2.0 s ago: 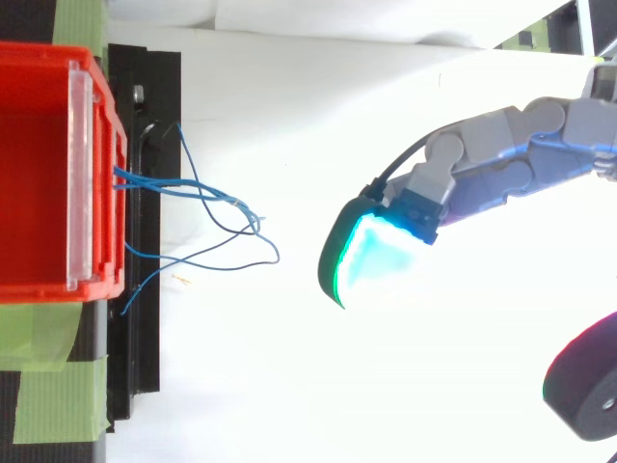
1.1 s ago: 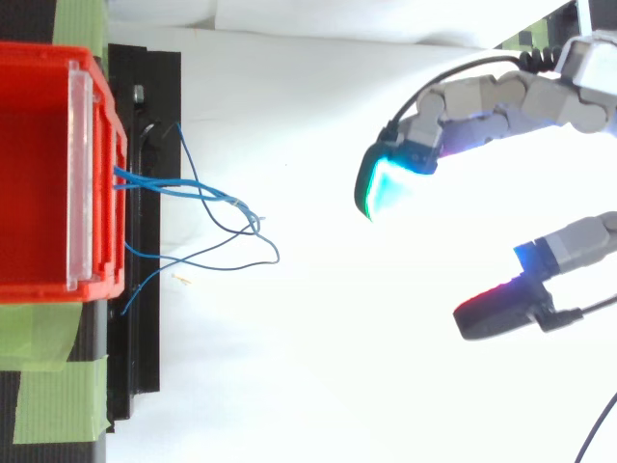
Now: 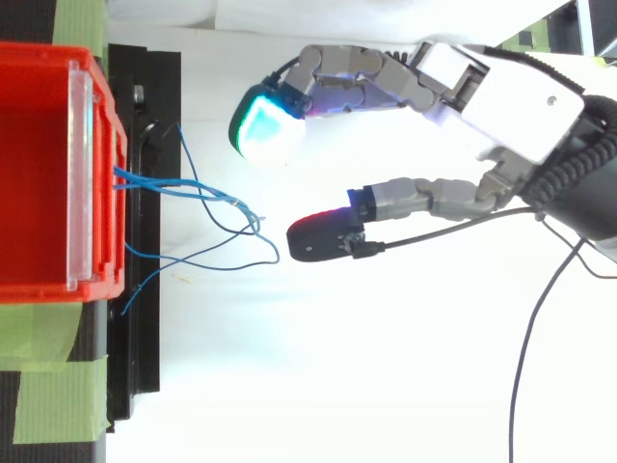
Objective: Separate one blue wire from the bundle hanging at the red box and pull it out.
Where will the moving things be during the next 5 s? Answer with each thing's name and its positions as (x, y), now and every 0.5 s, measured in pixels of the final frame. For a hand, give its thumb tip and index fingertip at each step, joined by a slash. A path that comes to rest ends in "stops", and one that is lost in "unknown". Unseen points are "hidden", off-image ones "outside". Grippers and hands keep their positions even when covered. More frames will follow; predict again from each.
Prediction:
blue wire: (201, 228) (201, 228) (201, 228) (201, 228) (201, 228) (201, 230) (201, 235) (197, 243) (197, 253) (199, 259) (211, 267)
blue wire: (202, 223) (202, 223) (202, 223) (202, 223) (202, 223) (201, 225) (198, 232) (195, 242) (194, 251) (196, 263) (205, 270)
blue wire: (198, 188) (198, 188) (198, 188) (198, 188) (198, 189) (197, 193) (193, 204) (189, 218) (190, 232) (194, 243) (201, 253)
robot hand: (288, 215)/(260, 164) (267, 184)/(243, 134) (250, 203)/(228, 144) (247, 237)/(221, 176) (234, 253)/(208, 195) (224, 250)/(202, 198) (219, 245)/(196, 206) (217, 246)/(191, 223) (218, 258)/(191, 245) (223, 266)/(195, 263) (226, 276)/(198, 280)

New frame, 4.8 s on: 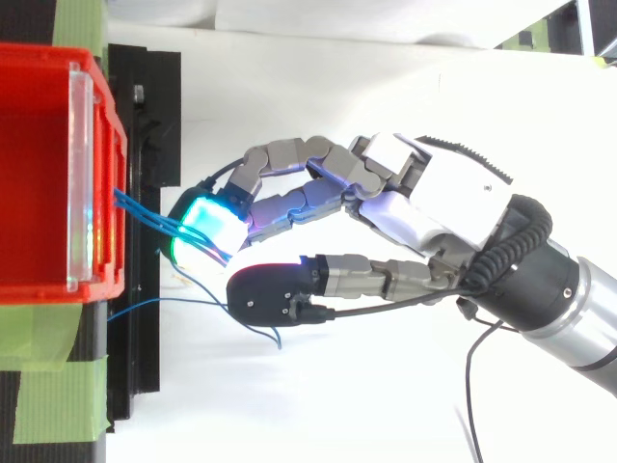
blue wire: (202, 259) (223, 277) (230, 287) (211, 274) (211, 273) (223, 273) (242, 274) (260, 275) (270, 265) (284, 250) (288, 246)
blue wire: (201, 267) (211, 274) (211, 278) (200, 275) (205, 286) (215, 297) (228, 299) (242, 301) (252, 296) (263, 288) (268, 285)
blue wire: (198, 248) (207, 261) (212, 271) (208, 270) (210, 272) (218, 277) (229, 285) (241, 292) (249, 292) (261, 284) (264, 281)
robot hand: (226, 271)/(196, 273) (228, 284)/(201, 290) (230, 295)/(205, 304) (231, 295)/(207, 306) (231, 295)/(207, 307) (237, 296)/(213, 309) (245, 297)/(220, 310) (254, 298)/(228, 312) (264, 294)/(237, 307) (286, 287)/(256, 296) (291, 285)/(261, 293)

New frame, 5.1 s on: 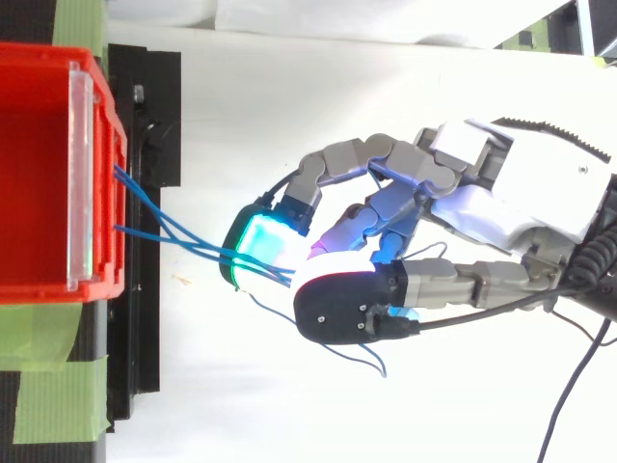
blue wire: (268, 285) (266, 292) (266, 294) (267, 297) (267, 298) (266, 297) (258, 294) stops
blue wire: (264, 281) (263, 286) (264, 290) (264, 294) (263, 294) stops
robot hand: (291, 285)/(261, 293) (295, 294)/(263, 299) (302, 309)/(267, 303) (304, 313)/(269, 305) (299, 303)/(271, 306) (296, 301)/(272, 307) (299, 319)/(274, 310) (301, 326)/(276, 312) (297, 305)/(275, 313) stops

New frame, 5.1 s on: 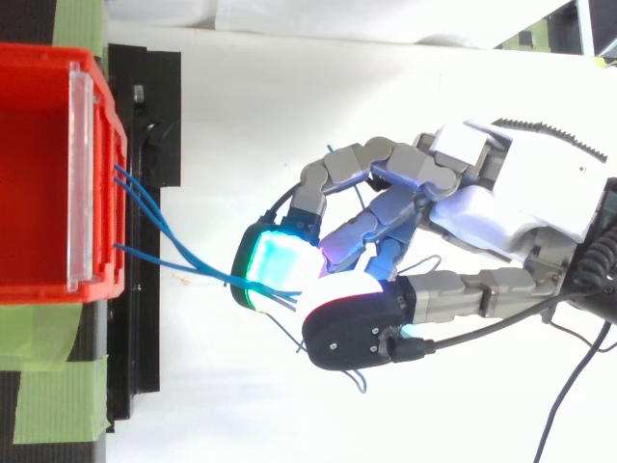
blue wire: (288, 255) (290, 257) (289, 257) (289, 257) (289, 258) (289, 258) (289, 265) (286, 269) (277, 274) (268, 280) (258, 286)
blue wire: (258, 295) (195, 270) (201, 258) (183, 252) (182, 257) (185, 254) (190, 256) (189, 260) (188, 258) (187, 256) (176, 258)
blue wire: (259, 296) (257, 307) (256, 308) (256, 309) (256, 309) (256, 311) (255, 315) (253, 316) (246, 316) (240, 316) (197, 292)
robot hand: (297, 306)/(277, 313) (305, 347)/(279, 317) (302, 328)/(279, 317) (299, 333)/(279, 317) (301, 338)/(279, 318) (302, 324)/(280, 318) (302, 327)/(280, 325) (300, 326)/(282, 328) (300, 326)/(284, 328) stops

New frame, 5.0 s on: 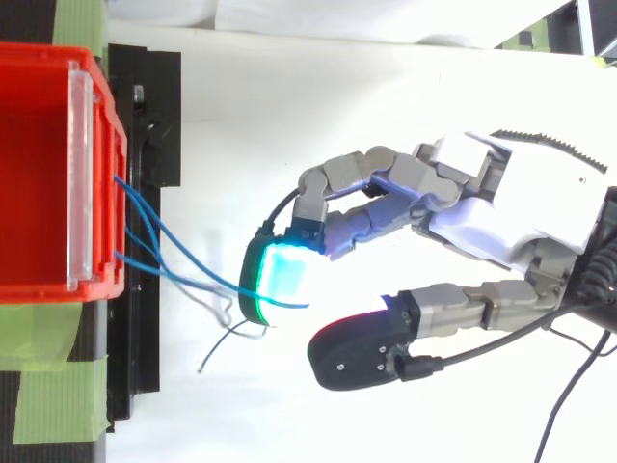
blue wire: (258, 286) (261, 285) (256, 277) (277, 267) (293, 253) (299, 247) (298, 252) stops
blue wire: (176, 258) (189, 257) (181, 255) (191, 253) (185, 253) (188, 249) stops
blue wire: (197, 292) (202, 258) (197, 258) stops
robot hand: (304, 326)/(287, 328) (304, 326)/(287, 328) (308, 333)/(296, 334) (350, 326)/(342, 329) (396, 308)/(385, 315) (421, 303)/(406, 313) (419, 312)/(404, 321) stops

